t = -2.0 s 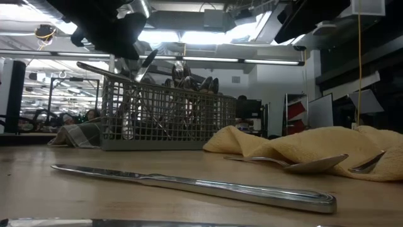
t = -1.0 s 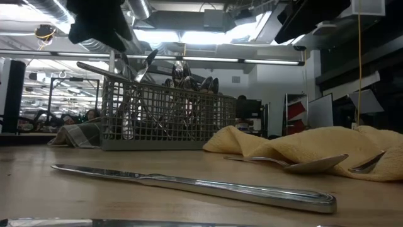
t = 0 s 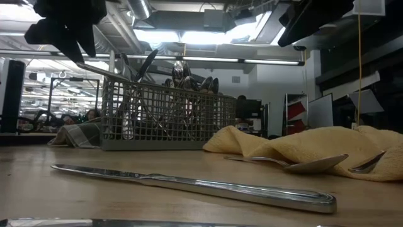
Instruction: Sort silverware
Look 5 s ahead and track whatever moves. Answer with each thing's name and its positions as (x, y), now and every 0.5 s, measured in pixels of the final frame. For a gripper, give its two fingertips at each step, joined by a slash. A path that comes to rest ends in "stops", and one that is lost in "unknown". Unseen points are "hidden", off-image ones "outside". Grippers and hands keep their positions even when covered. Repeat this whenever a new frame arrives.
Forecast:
silver table knife: (116, 76) (116, 76) (116, 76) (117, 76) (121, 74) (124, 61) (132, 36) (146, 17) (153, 13) (158, 12) (161, 10)
gray cutlery basket: (167, 116) (167, 116) (167, 116) (170, 116) (181, 117) (186, 117) stops
robot's left gripper: (84, 65)/(94, 58) (87, 69)/(97, 61) (92, 73)/(102, 65) (92, 79)/(100, 74) (98, 76)/(99, 75) (99, 61)/(99, 60) (112, 41)/(112, 41) (140, 27)/(140, 26) (145, 23)/(146, 22) (148, 24)/(148, 24) (158, 30)/(158, 29)
robot's right gripper: (290, 38)/(281, 45) (290, 38)/(281, 45) (292, 40)/(283, 47) (292, 40)/(282, 47) (291, 40)/(282, 47) (291, 40)/(282, 46) (251, 16)/(249, 23) outside/(208, 4) outside outside outside

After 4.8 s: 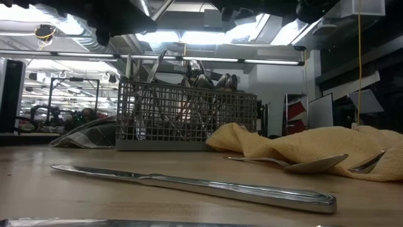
silver table knife: (161, 11) (161, 10) (161, 9) (161, 8) (160, 22) (159, 37) (154, 48) (146, 63) (134, 93) stops
robot's left gripper: (156, 27)/(156, 26) (158, 31)/(158, 30) (159, 35)/(160, 35) (152, 25)/(154, 20) (124, 26)/(124, 18) (118, 37)/(119, 30) (118, 37)/(119, 30) (118, 37)/(119, 30) (119, 41)/(119, 34) (115, 59)/(114, 52) (122, 76)/(118, 68)
robot's right gripper: outside outside outside outside (184, 7)/(184, 7) outside (171, 23)/(171, 23) (157, 33)/(157, 33) (151, 24)/(153, 29) (175, 4)/(175, 12) outside/(220, 15)

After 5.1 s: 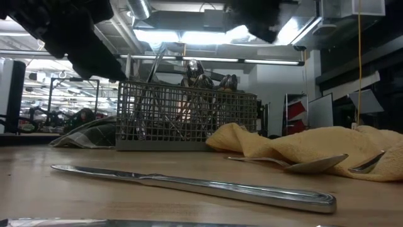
robot's right gripper: (231, 10)/(232, 27) (251, 87)/(257, 97) (260, 140)/(268, 145) (265, 143)/(273, 146) (260, 157)/(268, 159) (263, 158)/(271, 159) (271, 157)/(278, 159) (275, 148)/(281, 151) (278, 148)/(284, 149) (275, 161)/(282, 162) (250, 148)/(258, 152)

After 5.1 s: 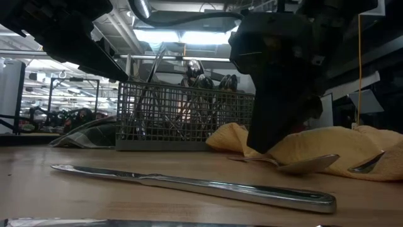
silver spoon: (286, 165) (286, 165) (283, 164) (256, 140) (199, 83) (180, 62) (180, 63) (179, 63) (178, 64) (179, 63) (185, 59)
robot's left gripper: (126, 79)/(118, 74) (126, 79)/(118, 74) (126, 80)/(118, 75) (126, 79)/(119, 74) (143, 47)/(136, 37) (145, 40)/(141, 25) (137, 52)/(133, 37) (131, 62)/(126, 48) (132, 73)/(131, 69) (140, 63)/(139, 60) (140, 62)/(140, 62)
robot's right gripper: (250, 148)/(258, 152) (262, 155)/(269, 156) (259, 168)/(266, 169) (247, 154)/(248, 154) (198, 86)/(198, 86) (186, 67)/(185, 67) (185, 70)/(184, 70) (183, 72)/(183, 71) (180, 69)/(180, 69) stops

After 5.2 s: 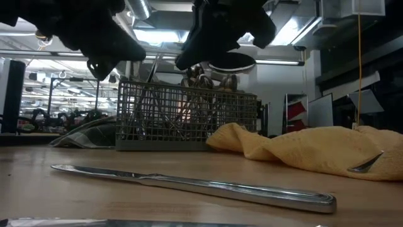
silver spoon: (188, 57) (186, 64) (196, 54) (198, 40) (201, 22) (203, 5) (205, 7) (207, 9) (208, 10) (212, 12) (219, 28)
robot's left gripper: (142, 56)/(142, 56) (152, 65)/(152, 65) (172, 56)/(172, 56) (179, 42)/(179, 42) (183, 19)/(183, 19) (192, 12)/(192, 12) (194, 14)/(194, 14) (194, 19)/(194, 19) (194, 21)/(195, 17) (193, 26)/(196, 16) (192, 39)/(195, 30)
robot's right gripper: (178, 69)/(177, 65) (192, 37)/(191, 36) (276, 33)/(273, 32) (293, 67)/(296, 68) (262, 38)/(264, 47) (237, 1)/(236, 11) outside/(233, 5) outside outside (235, 0)/(235, 1) (245, 0)/(246, 1)

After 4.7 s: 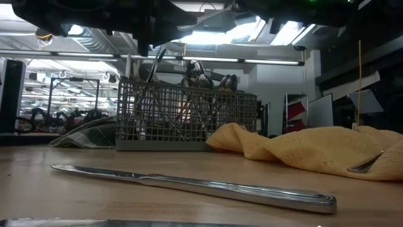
silver spoon: (215, 14) (222, 37) (230, 63) (218, 83) (214, 103) stops
silver fork: (368, 164) (368, 164) (368, 164) (368, 164) (368, 164) (368, 164) (368, 164) (368, 164) (368, 164) (363, 165) (355, 166)
robot's left gripper: (192, 30)/(196, 21) (190, 50)/(193, 44) (186, 64)/(189, 58) (184, 68)/(188, 63) (184, 69)/(187, 64) (184, 69)/(187, 64) (183, 71)/(186, 67) stops
robot's right gripper: outside (249, 10)/(250, 11) (240, 35)/(240, 35) (218, 57)/(218, 57) (212, 71)/(212, 71) (217, 72)/(220, 70) (240, 36)/(240, 38) (343, 72)/(330, 80) outside/(390, 140) outside/(391, 167) outside

